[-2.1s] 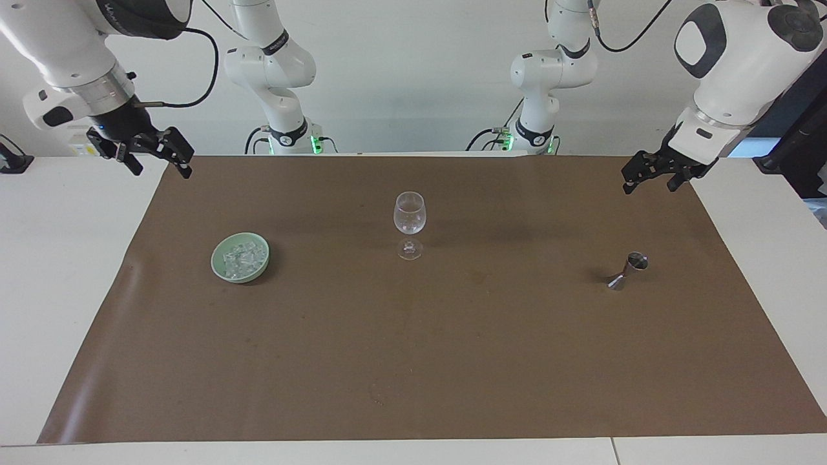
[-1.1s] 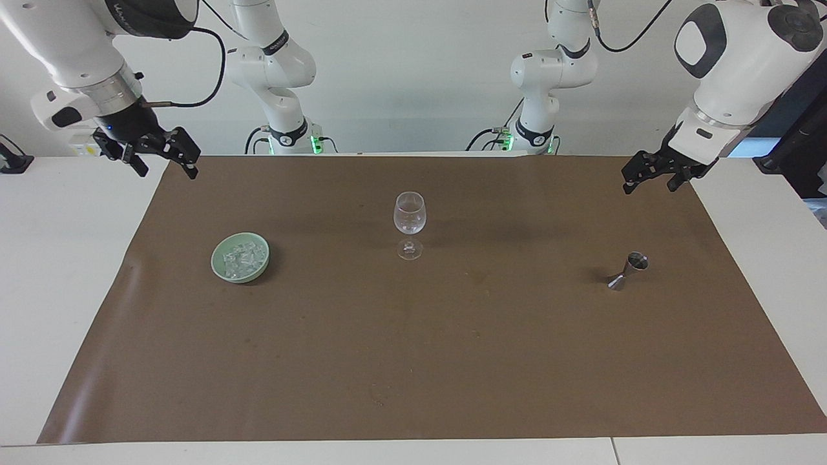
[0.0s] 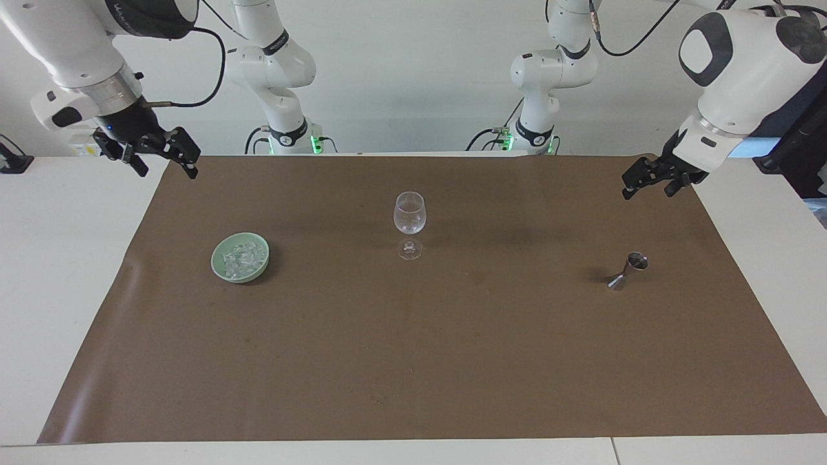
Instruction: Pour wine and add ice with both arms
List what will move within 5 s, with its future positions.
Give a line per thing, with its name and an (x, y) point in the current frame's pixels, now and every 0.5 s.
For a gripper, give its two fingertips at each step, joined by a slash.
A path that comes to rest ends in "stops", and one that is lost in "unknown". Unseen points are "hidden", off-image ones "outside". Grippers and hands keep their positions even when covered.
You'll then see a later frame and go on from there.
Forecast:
metal jigger: (627, 271) (627, 271) (627, 271) (627, 271) (627, 271) (627, 271) (627, 271) (627, 271) (627, 271) (628, 271) (623, 250)
robot's left gripper: (628, 195)/(668, 193) (642, 231)/(656, 209) (673, 263)/(661, 230) (667, 287)/(652, 253) (654, 297)/(640, 263) (642, 288)/(629, 256) (637, 292)/(620, 261) (635, 292)/(618, 261) (633, 291)/(618, 264) (625, 282)/(620, 274) (619, 259)/(615, 251)

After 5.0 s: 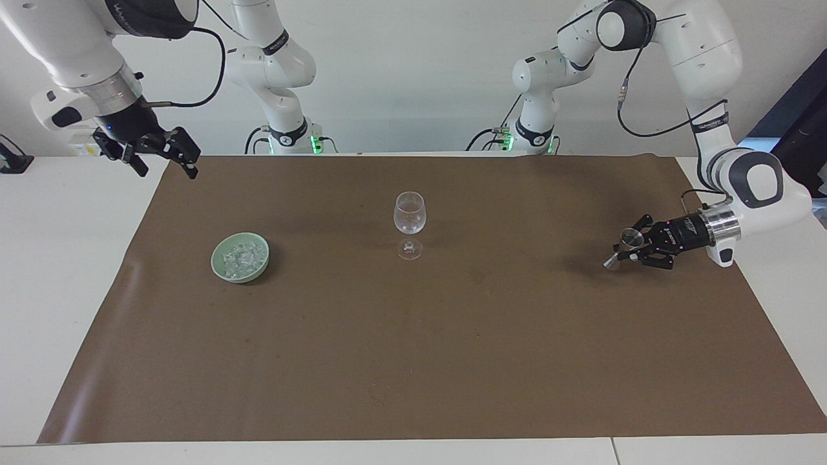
metal jigger: (623, 249) (577, 226) (510, 208) (453, 203) (444, 205) (441, 202) (445, 205) (442, 204) (443, 204) (438, 202) (436, 199)
robot's left gripper: (619, 258)/(615, 251) (577, 232)/(575, 224) (508, 218)/(507, 210) (447, 215)/(447, 207) (447, 216)/(447, 209) (440, 211)/(441, 204) (445, 213)/(445, 206) (441, 211)/(443, 205) (445, 213)/(446, 207) (440, 209)/(442, 204) (437, 207)/(440, 202)
robot's right gripper: (146, 173)/(192, 175) (146, 173)/(192, 175) (144, 173)/(190, 175) (153, 186)/(199, 185) (181, 211)/(222, 209) (206, 241)/(244, 239) (220, 255)/(257, 250) (222, 257)/(254, 251) (228, 259)/(255, 253) stops

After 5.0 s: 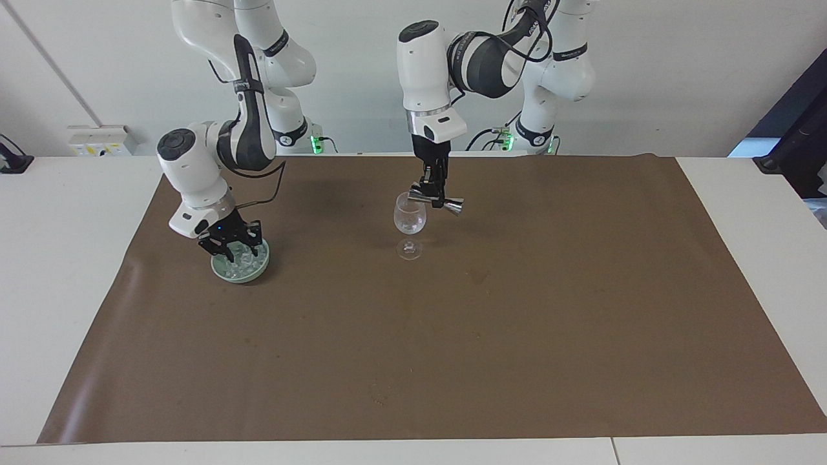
metal jigger: (435, 199) (451, 194) (498, 206) (563, 226) (601, 250) (616, 265) stops
clear ice cube: (244, 258) (244, 258) (244, 258) (244, 258) (244, 258) (244, 258) (244, 258) (243, 257) (246, 240) (308, 211) (374, 200)
robot's left gripper: (437, 207)/(440, 202) (452, 202)/(452, 197) (502, 217)/(502, 210) (564, 236)/(561, 229) (599, 260)/(596, 252) (614, 276)/(610, 269) (613, 274)/(609, 266) (613, 273)/(606, 260) (652, 280)/(633, 250) (681, 254)/(683, 237) (644, 222)/(675, 212)
robot's right gripper: (233, 260)/(255, 255) (234, 260)/(255, 255) (237, 260)/(254, 255) (238, 259)/(254, 255) (239, 259)/(254, 255) (241, 258)/(252, 256) (241, 258)/(252, 256) (239, 257)/(250, 254) (234, 243)/(245, 240) (304, 206)/(317, 204) (389, 189)/(401, 186)

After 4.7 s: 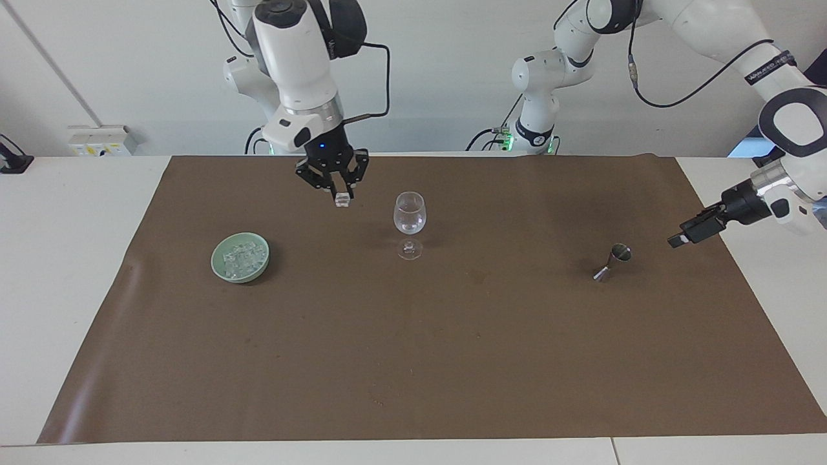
clear ice cube: (342, 199) (391, 200) (412, 199) (413, 197) (410, 223) stops
robot's left gripper: (674, 244)/(684, 230) (640, 209)/(675, 203) (656, 192)/(697, 191) (650, 191)/(693, 190) (640, 186)/(682, 186) (639, 183)/(682, 184) (634, 179)/(677, 180) stops
robot's right gripper: (340, 198)/(353, 196) (400, 192)/(412, 190) (404, 201)/(415, 199) (406, 196)/(418, 194) (400, 193)/(421, 190) (385, 189)/(415, 186) (301, 195)/(346, 192) (273, 187)/(319, 187) (184, 163)/(227, 167) (141, 158)/(187, 161) (148, 156)/(194, 159)

